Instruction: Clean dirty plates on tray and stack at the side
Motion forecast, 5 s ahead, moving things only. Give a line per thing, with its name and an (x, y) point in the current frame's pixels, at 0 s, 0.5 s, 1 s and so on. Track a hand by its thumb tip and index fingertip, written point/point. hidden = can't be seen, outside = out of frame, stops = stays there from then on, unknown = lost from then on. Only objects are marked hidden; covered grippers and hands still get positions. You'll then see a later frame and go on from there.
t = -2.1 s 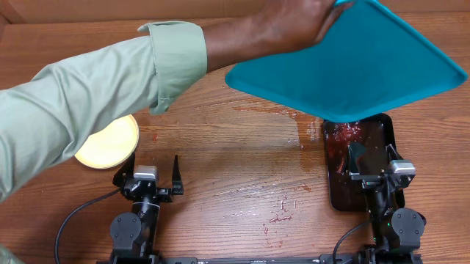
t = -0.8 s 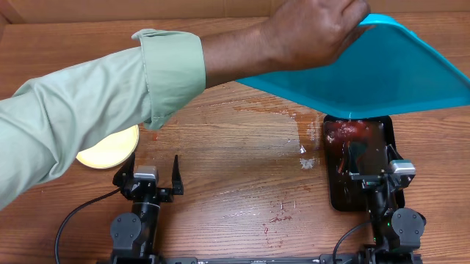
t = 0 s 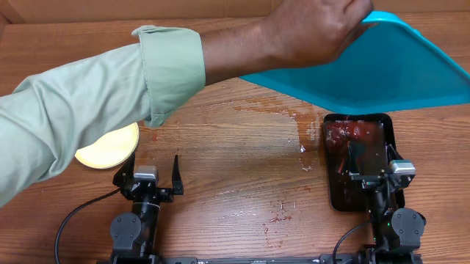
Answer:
teal plastic tray: (358, 65) (356, 64) (354, 61) (347, 70) (296, 93) (233, 119) (226, 144) (229, 156) stops
yellow plate: (104, 137) (104, 137) (104, 137) (104, 137) (104, 137) (104, 137) (104, 137) (104, 137) (103, 137) (128, 107) (246, 93)
human hand: (375, 23)/(369, 12) (375, 22)/(368, 10) (373, 16)/(366, 6) (337, 12)/(327, 6) (261, 38)/(249, 36) (176, 71)/(164, 73) (161, 103)/(156, 96) (116, 93)/(110, 85) (79, 111)/(71, 106) (100, 92)/(92, 85) (223, 72)/(215, 65)

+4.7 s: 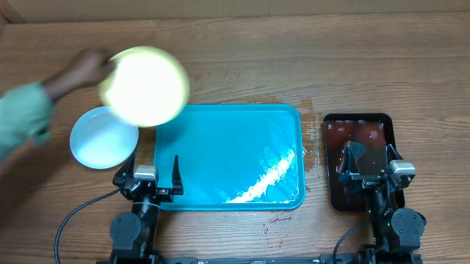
yellow plate: (145, 87) (314, 96) (372, 102) (313, 110) (266, 124) stops
light blue plate: (104, 137) (104, 137) (104, 137) (104, 137) hidden (104, 137) (104, 124) (181, 56) (359, 102) (387, 106) (335, 139)
human hand: (116, 65)/(109, 56) (294, 77)/(287, 71) (353, 87)/(349, 76) (293, 95)/(296, 81) (210, 114)/(208, 102) (118, 129)/(111, 118) (77, 115)/(71, 105) (143, 52)/(141, 37) (336, 95)/(343, 76) (369, 92)/(361, 87) (317, 119)/(312, 109)

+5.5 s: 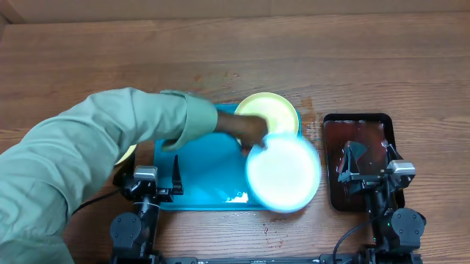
light blue plate: (283, 172) (263, 189) stops
yellow plate: (106, 136) hidden (106, 136) (145, 106) (251, 72) (367, 100) (397, 107) (373, 115) (305, 130) (238, 145) (196, 154)
human hand: (264, 145)/(264, 132) (231, 140)/(228, 128) (154, 118)/(149, 107) (114, 108)/(107, 97) (216, 67)/(206, 53) (336, 76)/(326, 68) (365, 75)/(353, 67) (340, 81)/(327, 73) (278, 104)/(264, 96) (215, 128)/(200, 118) (172, 141)/(158, 132)

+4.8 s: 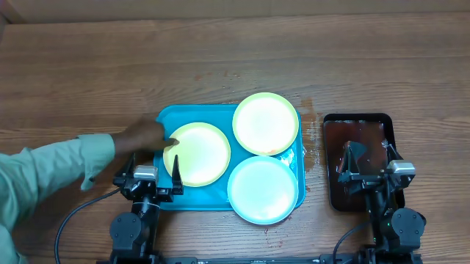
white cup of red sauce: hidden hidden hidden hidden hidden hidden hidden hidden (58, 254) (82, 257) hidden
human hand: (178, 142)/(162, 132) (163, 140)/(152, 132) (130, 144)/(123, 136) (45, 176)/(32, 161) (23, 224)/(13, 205) outside outside outside (92, 255)/(98, 221) (98, 260)/(110, 240) outside

